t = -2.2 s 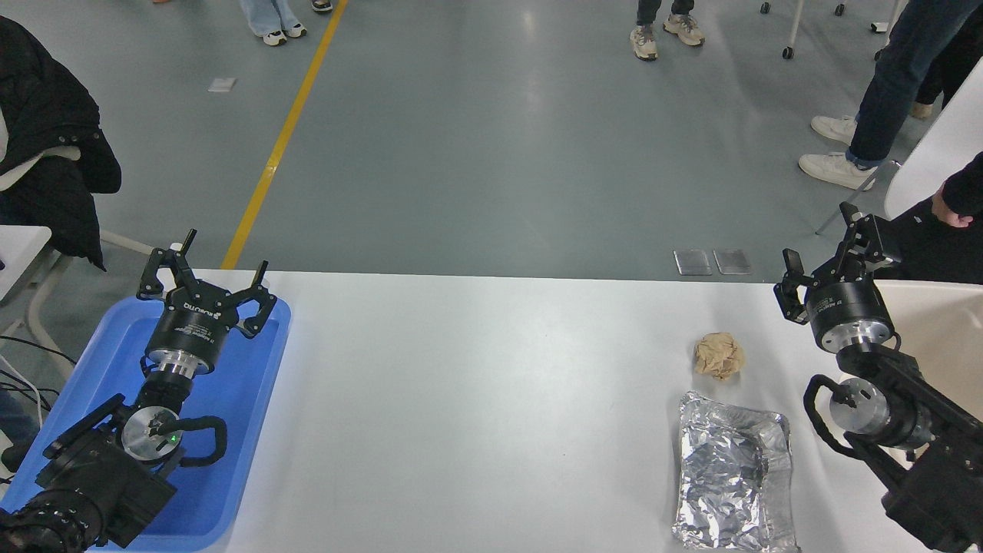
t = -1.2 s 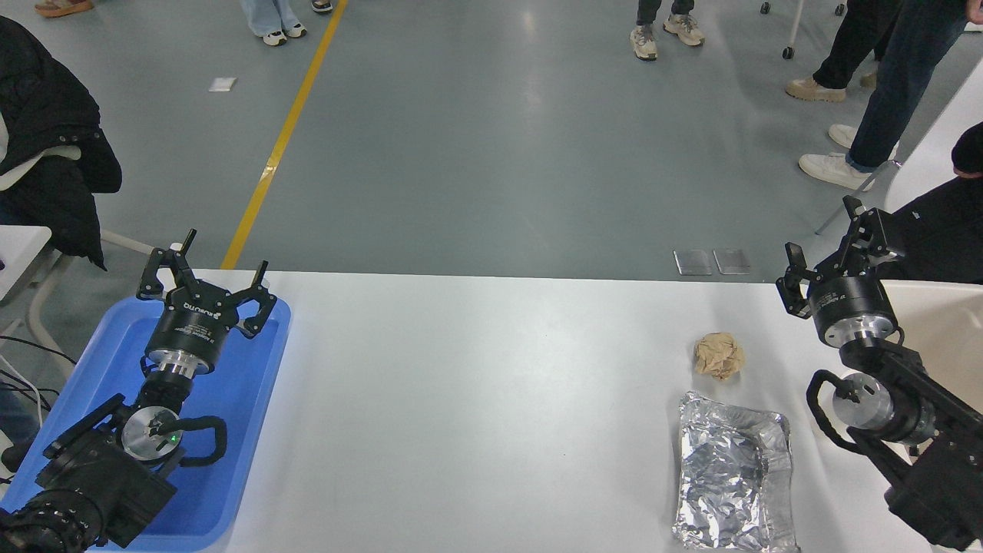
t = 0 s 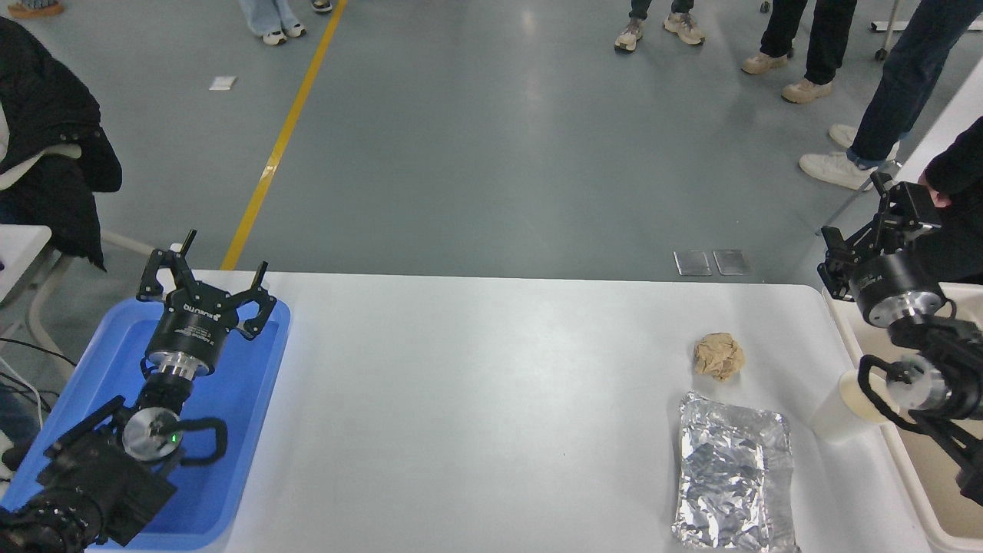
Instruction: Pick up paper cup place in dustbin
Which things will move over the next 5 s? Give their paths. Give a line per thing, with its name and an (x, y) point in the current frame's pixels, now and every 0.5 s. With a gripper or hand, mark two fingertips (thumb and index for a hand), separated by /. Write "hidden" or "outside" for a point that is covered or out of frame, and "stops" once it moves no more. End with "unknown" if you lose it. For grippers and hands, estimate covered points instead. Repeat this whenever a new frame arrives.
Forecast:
human hand on the left: outside outside (975, 135)/(960, 141) (951, 129)/(936, 138) (897, 103)/(882, 113) (836, 66)/(819, 74) (814, 81)/(799, 92) (803, 88)/(786, 97) (802, 97)/(786, 107) (799, 96)/(782, 105) (808, 89)/(792, 98)
human hand on the right: (926, 192)/(945, 206) outside outside outside outside (822, 166)/(831, 183) (846, 196)/(857, 211) (857, 210)/(867, 226) (849, 219)/(856, 234) (865, 245)/(876, 260) (860, 244)/(872, 258)
robot's right gripper: (875, 176)/(830, 226) (860, 149)/(866, 202) (885, 192)/(947, 231) (850, 212)/(938, 227) (803, 255)/(895, 256) (824, 305)/(916, 304) (898, 346)/outside (915, 393)/outside (907, 393)/outside (878, 406)/(953, 427) (890, 428)/(890, 428)

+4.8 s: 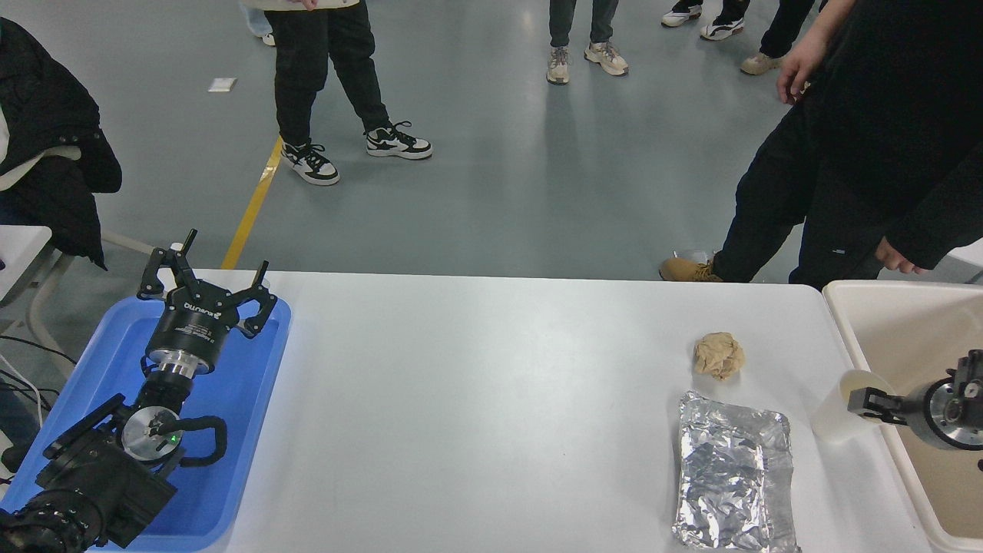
white paper cup: (852, 407) (854, 397) (868, 364) (899, 289) (933, 235) hidden hidden (968, 350) hidden hidden hidden
human hand on the left: (800, 92)/(783, 101) (821, 83)/(807, 93) (821, 84)/(808, 95) outside outside (797, 101)/(782, 112) (804, 87)/(790, 97) (797, 93)/(781, 104) (802, 87)/(787, 97) stops
human hand on the right: (877, 255)/(891, 269) (831, 224)/(842, 240) (824, 218)/(833, 235) (836, 228)/(846, 246) stops
robot's right gripper: (895, 428)/(895, 428) (880, 416)/(880, 416) (896, 366)/(896, 366) (938, 275)/(938, 275) (977, 231)/(977, 231) outside outside outside (976, 373)/outside (896, 252)/(963, 284) (787, 212)/(857, 231)

